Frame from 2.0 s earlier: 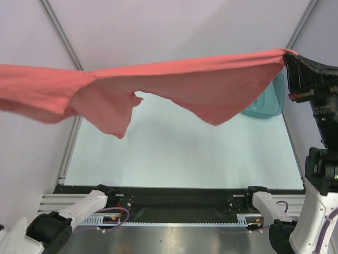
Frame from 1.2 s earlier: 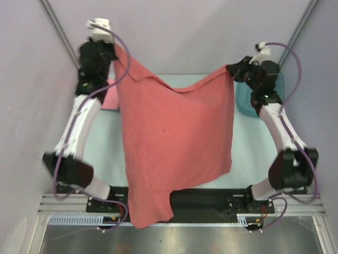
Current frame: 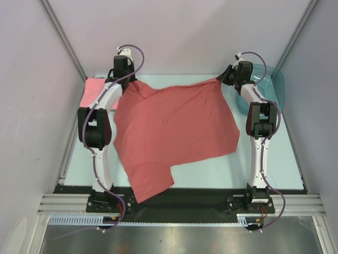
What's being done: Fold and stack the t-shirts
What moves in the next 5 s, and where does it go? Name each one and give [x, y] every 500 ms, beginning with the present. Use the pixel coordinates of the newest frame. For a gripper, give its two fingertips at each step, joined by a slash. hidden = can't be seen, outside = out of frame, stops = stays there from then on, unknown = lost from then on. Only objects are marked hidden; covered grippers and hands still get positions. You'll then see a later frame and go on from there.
coral red t-shirt: [170, 131] [170, 132] [171, 134] [171, 135] [171, 137] [171, 138] [171, 139] [171, 139] [171, 139] [166, 142] [165, 144]
robot's left gripper: [133, 75]/[133, 75] [133, 78]/[133, 78] [132, 98]/[132, 98] [132, 108]/[132, 108] [124, 111]/[124, 111] [127, 128]/[133, 124] [115, 112]/[117, 110] [124, 127]/[124, 127] [122, 139]/[122, 139] [112, 145]/[112, 145] [98, 136]/[103, 129]
robot's right gripper: [218, 78]/[218, 78] [220, 82]/[220, 82] [223, 86]/[223, 86] [224, 91]/[224, 91] [226, 90]/[226, 90] [225, 95]/[226, 96] [213, 94]/[222, 96] [198, 123]/[207, 124] [213, 143]/[221, 143] [210, 156]/[219, 156] [203, 127]/[215, 129]

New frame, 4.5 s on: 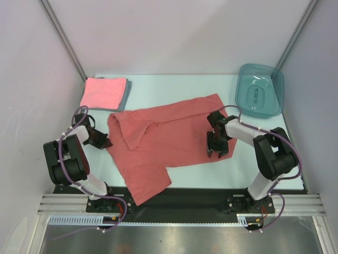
robot's left gripper: [111, 145]/[111, 145] [98, 132]/[103, 125] [102, 120]/[108, 110] [107, 122]/[109, 112] [109, 123]/[111, 118] [108, 119]/[109, 117] [109, 118]/[110, 117] [109, 119]/[109, 119] [104, 121]/[109, 111] [114, 116]/[118, 112] [113, 110]/[114, 110]
robot's right gripper: [209, 156]/[218, 157] [203, 122]/[215, 124] [204, 89]/[216, 91] [212, 92]/[223, 94] [209, 95]/[219, 98] [210, 94]/[216, 97] [212, 97]/[213, 97] [217, 94]/[217, 94] [215, 90]/[224, 93] [192, 92]/[195, 92] [160, 124]/[161, 125]

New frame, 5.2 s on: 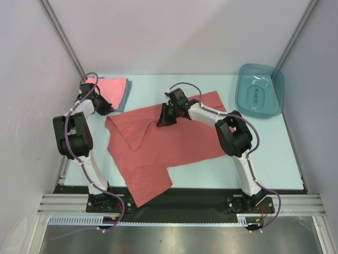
robot's left gripper: [114, 110]/[114, 110] [114, 117]/[114, 117] [113, 118]/[114, 118] [113, 118]/[114, 118] [113, 118]/[113, 118] [113, 119]/[113, 119] [105, 121]/[113, 114] [119, 136]/[125, 131] [131, 148]/[135, 144] [130, 151]/[135, 147] [134, 148]/[134, 147]
robot's right gripper: [157, 126]/[158, 126] [150, 130]/[152, 131] [146, 129]/[149, 130] [147, 131]/[147, 131] [153, 133]/[153, 133] [163, 134]/[163, 134] [162, 132]/[162, 132] [164, 135]/[164, 135] [164, 133]/[164, 133] stops

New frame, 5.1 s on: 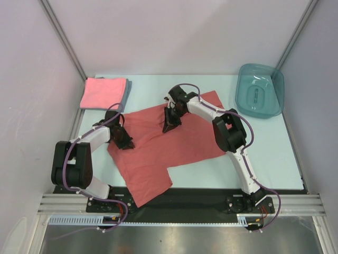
robot's left gripper: [134, 147]/[134, 147] [133, 147]/[133, 147] [132, 148]/[132, 148] [128, 149]/[131, 147] [129, 136]/[133, 134] [138, 136]/[142, 135] [137, 135]/[142, 133] [135, 136]/[140, 134] [134, 137]/[139, 135] stops
robot's right gripper: [164, 132]/[164, 132] [166, 131]/[166, 131] [166, 132]/[166, 132] [167, 131]/[171, 131] [200, 121]/[207, 122] [220, 141]/[230, 148] [225, 139]/[235, 146] [208, 126]/[218, 129] [213, 126]/[219, 129] [202, 132]/[209, 133] [202, 134]/[208, 133]

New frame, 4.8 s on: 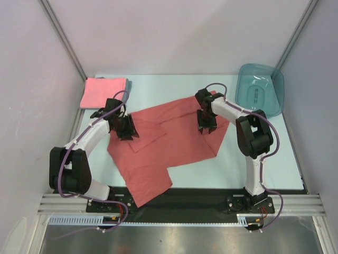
coral red t-shirt: [165, 141] [165, 141] [164, 141] [164, 141] [164, 141] [164, 141] [164, 141] [164, 139] [165, 136] [167, 133] [168, 130]
robot's left gripper: [133, 139]/[138, 136] [133, 139]/[138, 136] [133, 149]/[140, 146] [136, 181]/[144, 179] [137, 201]/[144, 200] [135, 206]/[141, 204] [137, 205]/[138, 204] [139, 192]/[139, 192] [133, 173]/[133, 173] [124, 165]/[124, 165] [118, 159]/[118, 159]
robot's right gripper: [202, 133]/[209, 132] [203, 136]/[207, 135] [208, 129]/[208, 129] [205, 128]/[205, 128] [204, 129]/[204, 129] [204, 131]/[204, 131] [204, 130]/[204, 130] [207, 128]/[207, 128] [229, 120]/[229, 120] [235, 130]/[235, 130] [240, 130]/[240, 130]

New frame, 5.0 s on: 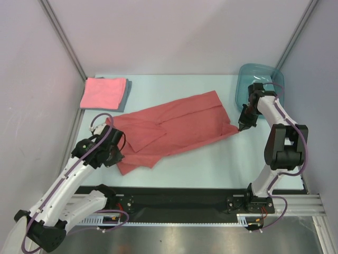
robot's left gripper: [118, 159]/[118, 159] [117, 159]/[117, 159] [117, 149]/[117, 149] [115, 133]/[115, 133] [112, 122]/[112, 122] [113, 119]/[113, 119] [115, 119]/[115, 119] [104, 113]/[115, 110] [113, 154]/[119, 150] [112, 153]/[117, 148] [116, 157]/[121, 152]
robot's right gripper: [240, 130]/[240, 130] [242, 142]/[242, 142] [240, 132]/[240, 132] [235, 116]/[235, 116] [229, 105]/[229, 105] [225, 105]/[225, 105] [222, 104]/[223, 104] [218, 101]/[226, 104] [222, 119]/[225, 120] [228, 120]/[232, 121] [228, 120]/[232, 121]

